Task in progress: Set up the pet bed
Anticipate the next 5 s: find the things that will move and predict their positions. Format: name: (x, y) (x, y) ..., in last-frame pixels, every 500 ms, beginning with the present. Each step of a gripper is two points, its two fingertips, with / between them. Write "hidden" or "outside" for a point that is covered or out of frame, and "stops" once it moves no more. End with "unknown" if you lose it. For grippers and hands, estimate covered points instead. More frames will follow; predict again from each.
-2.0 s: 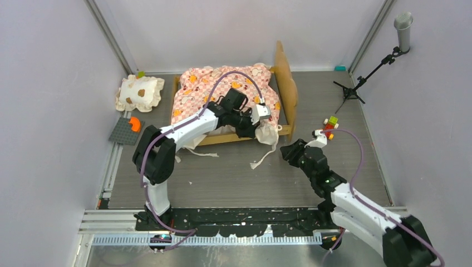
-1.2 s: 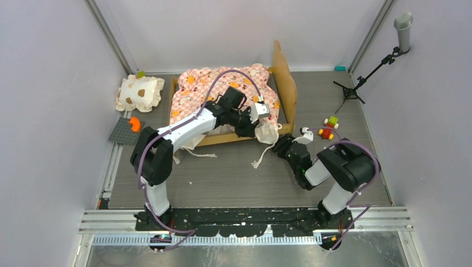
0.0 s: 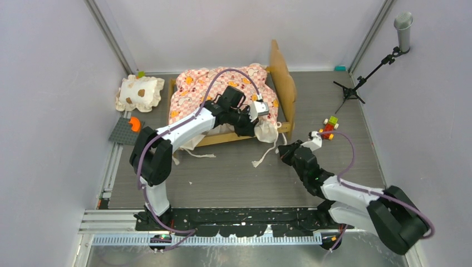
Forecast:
robot's left gripper: (254, 132)/(254, 134) (254, 131)/(255, 133) (254, 131)/(254, 132) (252, 134)/(253, 135) (249, 136)/(250, 138) (246, 126)/(251, 137) (241, 130)/(258, 144) (254, 154)/(269, 164) (259, 152)/(269, 158) (265, 162)/(266, 162) (262, 174)/(263, 174)
robot's right gripper: (280, 147)/(280, 147) (288, 164)/(288, 164) (290, 174)/(290, 174) (287, 178)/(287, 178) (285, 181)/(285, 181) (287, 178)/(288, 178) (285, 169)/(293, 173) (293, 163)/(301, 167) (295, 165)/(303, 169) stops

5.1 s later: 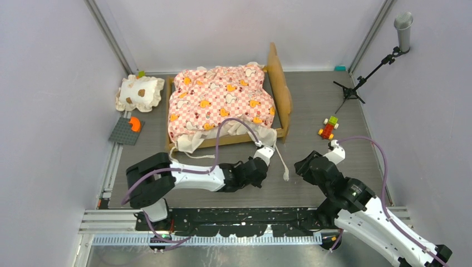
robot's left gripper: (263, 174)/(263, 175) (263, 173)/(264, 173) (272, 174)/(273, 174) (274, 173)/(274, 174) (274, 172)/(274, 173) (273, 164)/(274, 164) (278, 161)/(278, 161) (275, 160)/(275, 160) (275, 160)/(276, 161) (270, 159)/(275, 164) (248, 156)/(252, 159)
robot's right gripper: (295, 165)/(303, 169) (290, 165)/(299, 170) (277, 164)/(285, 169) (275, 161)/(281, 168) (272, 161)/(273, 162) (283, 160)/(283, 160) (288, 158)/(289, 158) (289, 157)/(293, 159) (286, 160)/(292, 164) (286, 162)/(292, 166) (275, 150)/(280, 151)

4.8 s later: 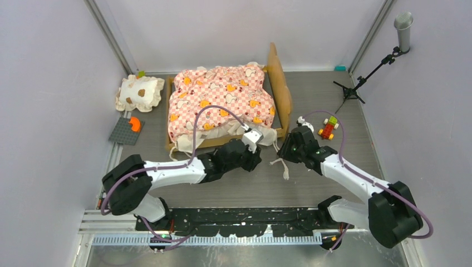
robot's left gripper: (256, 155)/(261, 159) (244, 154)/(248, 156) (249, 155)/(252, 157) (250, 156)/(253, 157) (250, 156)/(253, 157) (249, 156)/(252, 157) (247, 156)/(250, 158) (246, 155)/(249, 157) (246, 155)/(249, 157) (246, 156)/(249, 157) (245, 150)/(256, 154)
robot's right gripper: (279, 154)/(284, 155) (271, 146)/(276, 146) (271, 144)/(274, 145) (275, 150)/(279, 151) (273, 159)/(278, 162) (271, 157)/(277, 160) (274, 156)/(274, 156) (284, 150)/(284, 150) (289, 158)/(298, 160) (278, 168)/(288, 170) (281, 166)/(281, 166)

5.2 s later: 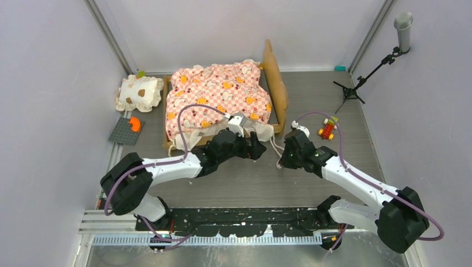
robot's left gripper: (249, 143)/(265, 147) (262, 147)/(276, 147) (275, 147)/(286, 145) (279, 145)/(280, 145) (284, 144)/(284, 144) (284, 146)/(285, 145) (283, 146)/(285, 146) (284, 146)/(285, 146) (284, 146)/(285, 146) (283, 148)/(284, 148) (280, 150)/(285, 149)
robot's right gripper: (281, 163)/(281, 163) (280, 163)/(280, 163) (280, 165)/(280, 165) (289, 160)/(289, 160) (294, 150)/(294, 150) (296, 148)/(301, 149) (295, 148)/(301, 150) (293, 156)/(300, 159) (294, 157)/(295, 158) (298, 154)/(298, 154) (298, 149)/(298, 149)

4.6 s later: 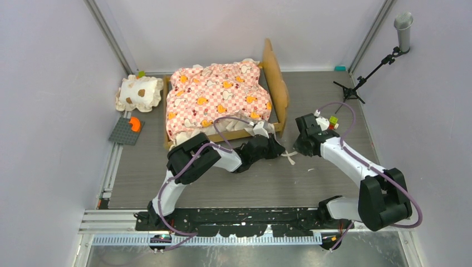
robot's left gripper: (282, 148)/(284, 148) (279, 150)/(285, 149) (270, 153)/(277, 152) (263, 153)/(268, 153) (260, 150)/(263, 151) (258, 147)/(261, 148) (253, 144)/(256, 144) (254, 146)/(257, 147) (252, 144)/(255, 145) (253, 146)/(256, 147) (254, 149)/(256, 149)
robot's right gripper: (298, 150)/(298, 150) (297, 149)/(297, 149) (296, 147)/(296, 147) (294, 145)/(299, 147) (287, 145)/(291, 146) (284, 145)/(289, 149) (282, 139)/(286, 144) (282, 141)/(286, 144) (272, 140)/(278, 141) (272, 136)/(277, 137) (274, 135)/(275, 135)

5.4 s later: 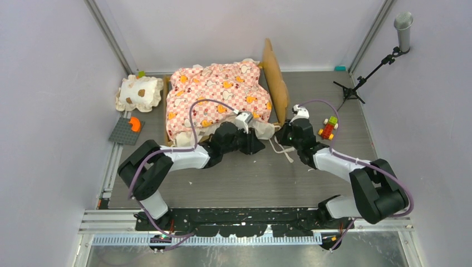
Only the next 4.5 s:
robot's left gripper: (261, 144)/(264, 145) (271, 146)/(275, 149) (275, 144)/(279, 148) (274, 143)/(278, 147) (277, 143)/(278, 144) (278, 143)/(279, 143) (279, 143)/(279, 144) (279, 146)/(280, 147) stops
robot's right gripper: (276, 134)/(277, 134) (278, 139)/(278, 139) (277, 139)/(277, 139) (277, 140)/(277, 140) (277, 139)/(277, 139) (281, 137)/(286, 138) (289, 147)/(295, 151) (286, 148)/(292, 153) stops

